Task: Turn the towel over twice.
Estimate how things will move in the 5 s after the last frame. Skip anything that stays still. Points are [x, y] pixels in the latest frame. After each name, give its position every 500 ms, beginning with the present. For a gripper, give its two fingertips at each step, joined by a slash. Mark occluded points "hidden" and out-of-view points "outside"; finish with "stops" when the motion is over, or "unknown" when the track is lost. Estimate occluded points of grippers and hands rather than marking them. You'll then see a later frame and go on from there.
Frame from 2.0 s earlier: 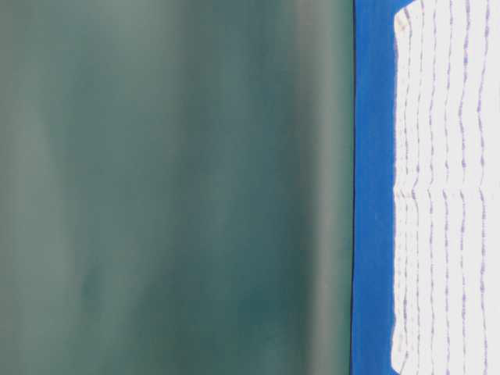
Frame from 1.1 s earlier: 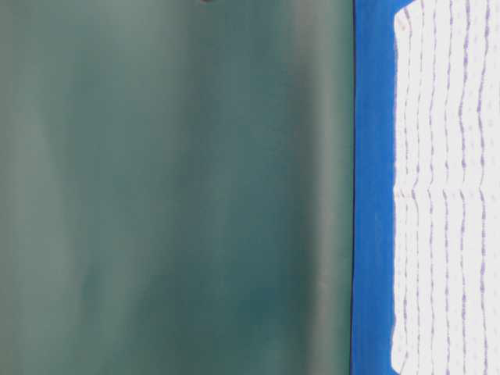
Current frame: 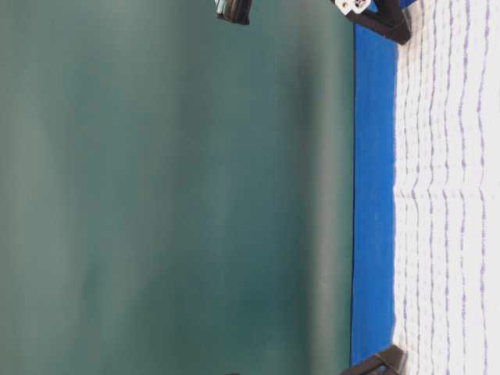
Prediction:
blue-striped white towel: [447, 189] [435, 189] [422, 189] [360, 185] [280, 183] [291, 182] [327, 181] [382, 177] [426, 181] [442, 183] [444, 184]
left gripper: [395, 346]/[405, 353] [365, 343]/[373, 348] [335, 340]/[340, 343] [237, 321]/[242, 325] [141, 317]/[146, 321] [164, 331]/[170, 336] [217, 349]/[224, 355] outside outside outside outside
right gripper: [404, 43]/[409, 37] [377, 42]/[382, 36] [351, 40]/[356, 35] [258, 40]/[263, 36] [170, 42]/[175, 38] [181, 30]/[186, 26] [217, 14]/[223, 10] outside outside outside outside

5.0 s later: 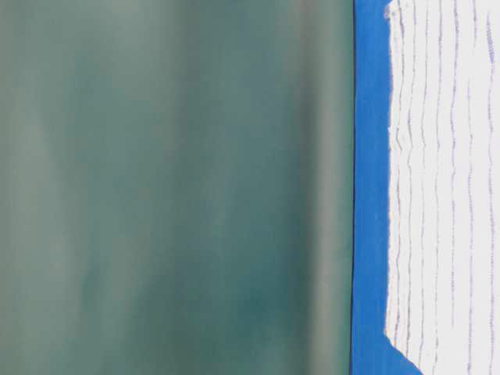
blue-striped white towel: [444, 184] [444, 184] [444, 184] [444, 184] [444, 184] [443, 184] [442, 185] [404, 185] [337, 183] [281, 182] [285, 182]
left gripper: outside outside outside [248, 342]/[266, 351] [332, 321]/[343, 330] [369, 317]/[377, 325] [386, 319]/[393, 325] [338, 315]/[344, 320] [242, 306]/[248, 311] [169, 306]/[175, 311] [188, 329]/[195, 334]
right gripper: outside outside outside [277, 7]/[283, 2] [343, 21]/[350, 14] [372, 23]/[379, 17] [386, 21]/[392, 15] [338, 28]/[343, 23] [243, 42]/[249, 36] [166, 45]/[172, 40] [155, 34]/[161, 29]

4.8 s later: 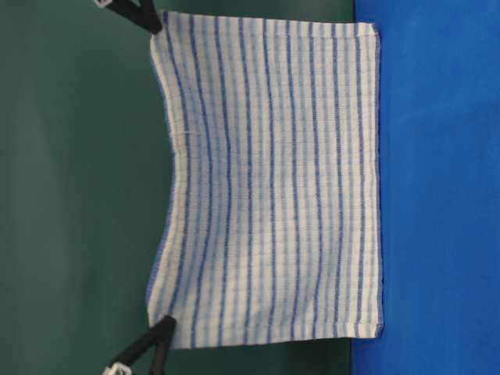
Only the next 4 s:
blue-striped white towel: [272, 180] [309, 186] [402, 184] [427, 186] [439, 188] [442, 188] stops
left gripper: [168, 316]/[174, 320] [223, 353]/[230, 358] outside outside outside outside outside outside outside

